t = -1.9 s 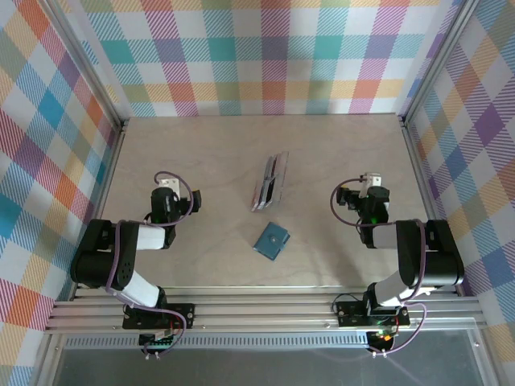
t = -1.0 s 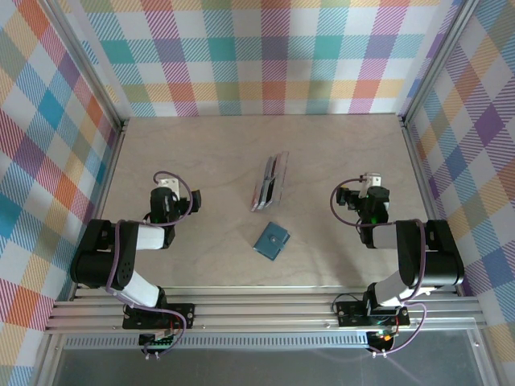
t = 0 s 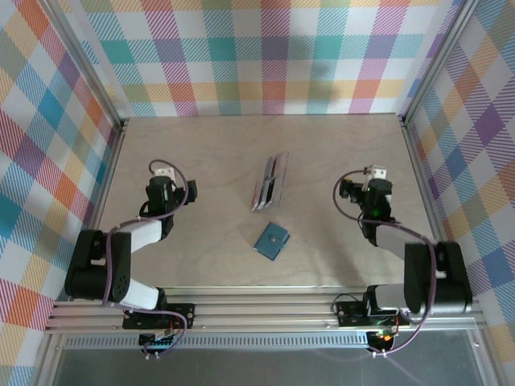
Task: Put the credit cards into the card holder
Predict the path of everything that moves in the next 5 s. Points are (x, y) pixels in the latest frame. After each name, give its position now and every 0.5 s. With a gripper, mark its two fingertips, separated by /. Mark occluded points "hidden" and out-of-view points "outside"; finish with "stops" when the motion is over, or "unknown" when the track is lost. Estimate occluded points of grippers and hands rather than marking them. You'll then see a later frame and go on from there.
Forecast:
robot's left gripper: (162, 186)/(189, 183) (181, 178)/(204, 170) (244, 222)/(244, 222) (258, 239)/(258, 239) (261, 249)/(261, 249) (251, 237)/(251, 237) (259, 234)/(260, 234) stops
robot's right gripper: (348, 179)/(376, 183) (358, 175)/(373, 186) (307, 227)/(310, 228) (286, 246)/(288, 247) (278, 236)/(281, 236) (269, 238)/(277, 236) (263, 243)/(272, 240) (263, 246)/(273, 242) (264, 245)/(273, 241) (270, 239)/(270, 239) (292, 232)/(292, 232)

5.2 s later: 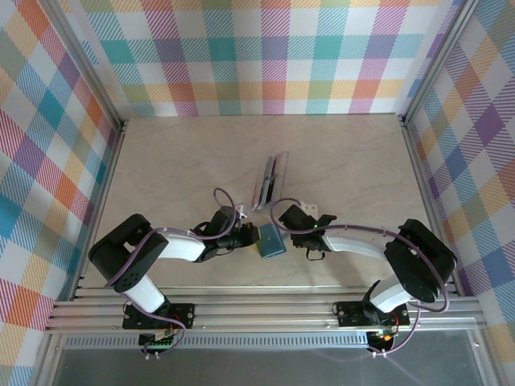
robot's left gripper: (259, 235)/(259, 235) (260, 236)/(260, 236) (260, 235)/(260, 235) (262, 235)/(262, 235) (262, 235)/(265, 235) (253, 239)/(266, 238) (255, 245)/(268, 246) (268, 246)/(285, 253) (263, 246)/(281, 257) (259, 240)/(275, 250) (257, 239)/(265, 243)
robot's right gripper: (301, 235)/(308, 234) (271, 233)/(277, 232) (275, 235)/(286, 235) (270, 238)/(278, 239) (273, 238)/(277, 239) (267, 238)/(268, 238) (273, 237)/(274, 238) (287, 238)/(287, 238) (287, 234)/(287, 234) stops

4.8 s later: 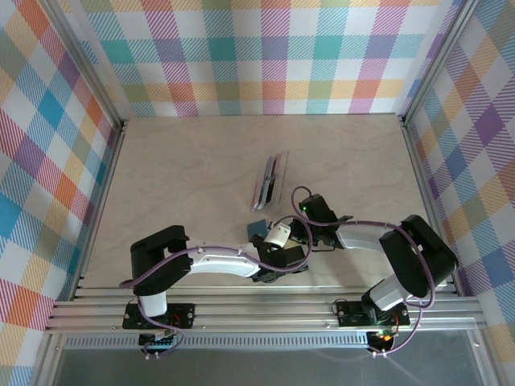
robot's left gripper: (258, 239)/(271, 245) (254, 240)/(256, 241) (241, 242)/(241, 242) (248, 243)/(248, 243) (248, 244)/(248, 244) (234, 247)/(242, 247) stops
robot's right gripper: (287, 234)/(288, 234) (287, 234)/(288, 234) (294, 236)/(294, 236) (279, 228)/(282, 228) (267, 234)/(269, 234) (267, 240)/(270, 240) (270, 238)/(278, 237) (270, 232)/(279, 231) (268, 232)/(277, 230) (265, 237)/(266, 236) (270, 236)/(279, 233)

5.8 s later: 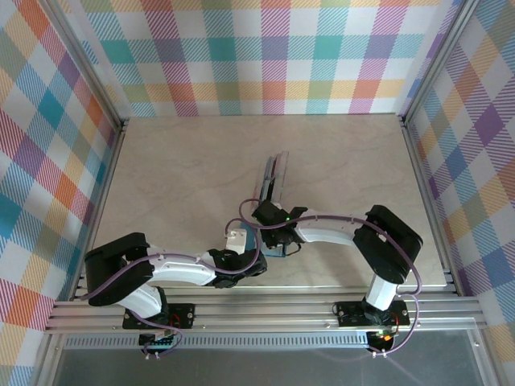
robot's left gripper: (235, 253)/(241, 254) (236, 254)/(241, 255) (236, 254)/(241, 255) (229, 258)/(238, 259) (219, 254)/(231, 254) (215, 243)/(225, 242) (228, 229)/(231, 228) (247, 224)/(249, 223) (245, 229)/(246, 229) (241, 232)/(242, 232) (238, 234)/(239, 234)
robot's right gripper: (270, 239)/(276, 237) (269, 239)/(269, 239) (251, 238)/(257, 236) (240, 241)/(254, 237) (235, 243)/(250, 239) (233, 251)/(247, 246) (238, 251)/(246, 249) (249, 249)/(250, 249) (248, 248)/(250, 247) (250, 233)/(252, 232) (254, 216)/(256, 216)

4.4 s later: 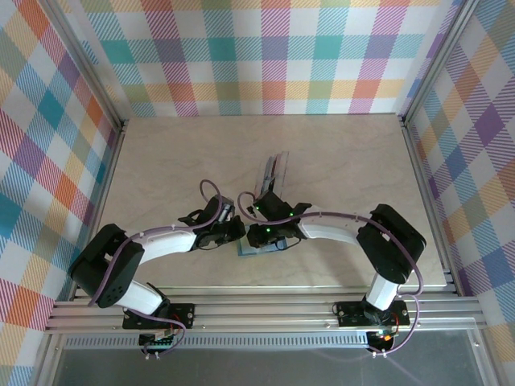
robot's right gripper: (250, 241)/(252, 240) (252, 213)/(254, 213) (263, 213)/(265, 213) (275, 209)/(280, 209) (269, 193)/(279, 191) (272, 184)/(283, 183) (271, 187)/(281, 186) (268, 187)/(277, 186) (267, 188)/(276, 187) (269, 184)/(276, 183) (270, 188)/(277, 187)

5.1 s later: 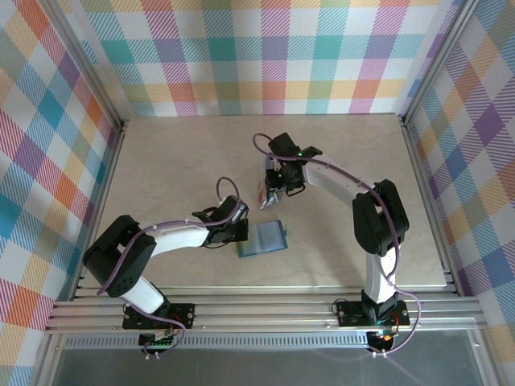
black credit card: (276, 187) (276, 187) (277, 187) (278, 186) (278, 186) (280, 183) (281, 182) (284, 179) (287, 179) stops
robot's right gripper: (271, 187)/(277, 187) (275, 183)/(279, 182) (274, 184)/(279, 183) (275, 184)/(276, 184) (282, 184)/(282, 184) (284, 182)/(284, 182) (286, 180)/(287, 180) (290, 177)/(290, 177) (294, 177)/(294, 177) (294, 177)/(294, 177) (289, 180)/(295, 180)

